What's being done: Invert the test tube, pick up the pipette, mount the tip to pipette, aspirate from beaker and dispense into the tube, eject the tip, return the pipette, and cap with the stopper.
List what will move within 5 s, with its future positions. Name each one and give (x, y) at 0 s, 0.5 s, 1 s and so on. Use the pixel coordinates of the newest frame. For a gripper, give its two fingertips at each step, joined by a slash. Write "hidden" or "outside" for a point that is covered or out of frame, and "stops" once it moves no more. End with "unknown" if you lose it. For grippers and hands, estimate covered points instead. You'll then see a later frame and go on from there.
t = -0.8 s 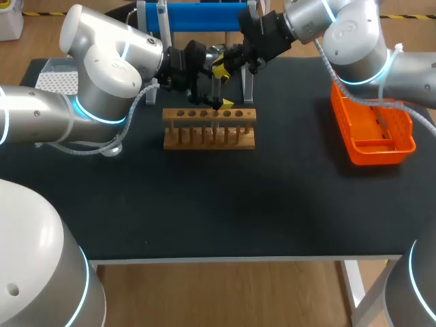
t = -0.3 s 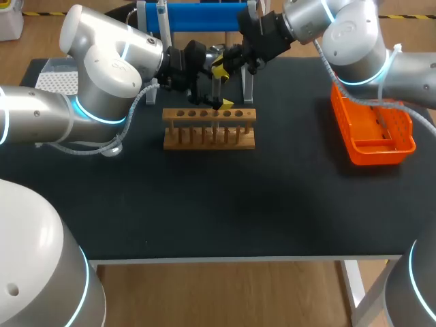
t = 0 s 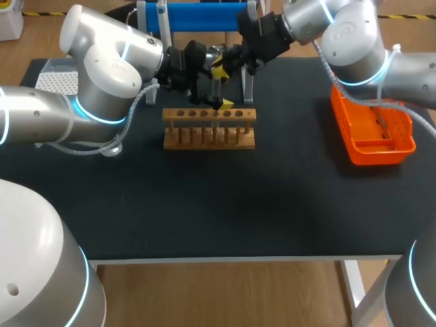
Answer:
robot's right gripper: (211, 75)/(211, 70) (211, 77)/(211, 73) (212, 80)/(212, 75) (219, 84)/(219, 63) (226, 76)/(226, 66) (217, 71)/(217, 71) (209, 69)/(209, 69) (208, 71)/(208, 71) (209, 71)/(209, 71) (222, 65)/(221, 61) (256, 77)/(255, 53)

